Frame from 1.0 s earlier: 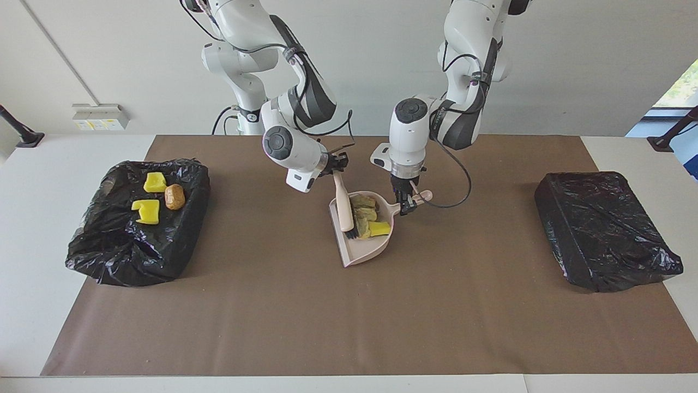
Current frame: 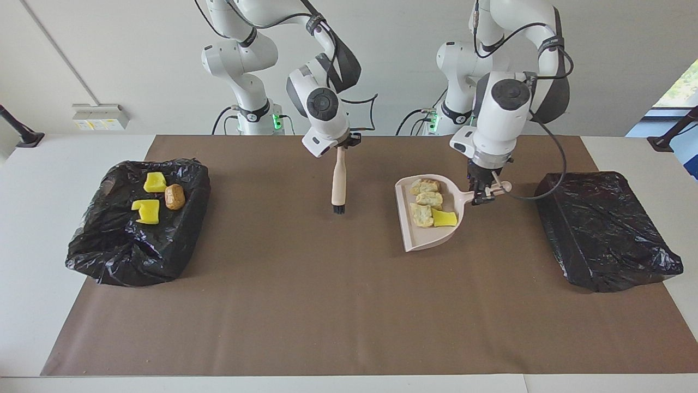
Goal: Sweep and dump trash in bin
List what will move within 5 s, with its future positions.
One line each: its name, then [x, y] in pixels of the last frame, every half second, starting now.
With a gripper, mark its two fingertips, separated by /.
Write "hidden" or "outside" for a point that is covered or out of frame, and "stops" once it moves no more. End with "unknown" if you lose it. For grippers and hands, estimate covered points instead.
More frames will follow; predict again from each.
pink dustpan: [432, 211] [516, 196] [592, 192] [642, 186] [665, 181] [675, 179] [640, 188] [558, 215] [464, 244] [383, 256] [354, 264]
pink hand brush: [339, 178] [343, 167] [342, 163] stops
yellow sponge piece: [444, 218] [531, 202] [612, 192] [659, 184] [657, 197] [637, 222] stops
pale bread piece: [425, 187] [499, 170] [564, 169] [607, 167] [611, 170] [593, 179] hidden hidden [589, 181] stops
small bread piece: [430, 199] [510, 183] [581, 179] [624, 175] [621, 183] [586, 192] hidden hidden [571, 188] stops
orange-crusted bread piece: [422, 215] [507, 199] [587, 196] [633, 192] [629, 205] [610, 224] hidden hidden [610, 224] stops
robot's left gripper: [474, 195]/[477, 204] [559, 177]/[564, 186] [632, 163]/[643, 169] [679, 147]/[692, 153] outside outside [694, 146]/outside [589, 182]/[599, 189] [476, 206]/[486, 211] [387, 215]/[397, 217] [351, 224]/[361, 224]
robot's right gripper: [338, 147]/[346, 147] [342, 140]/[349, 140] [336, 138]/[343, 138] [333, 141]/[344, 140] [327, 144]/[353, 144] [299, 148]/[330, 149] [261, 155]/[295, 153] [190, 159]/[228, 156] [164, 151]/[202, 150] [163, 151]/[202, 149] [154, 142]/[192, 141]

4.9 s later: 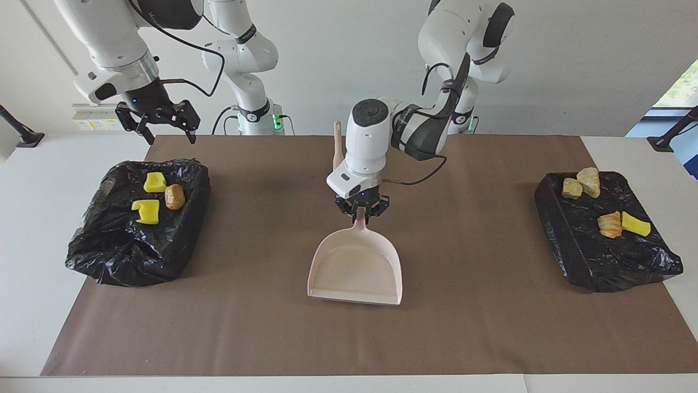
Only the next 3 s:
pink dustpan: [356, 263] [342, 273] stops
robot's left gripper: [356, 221]/[366, 222] [339, 236]/[349, 237] [332, 236]/[356, 236] [375, 214]/[408, 214] [480, 172]/[518, 173] [533, 127]/[575, 130] [543, 127]/[586, 132]

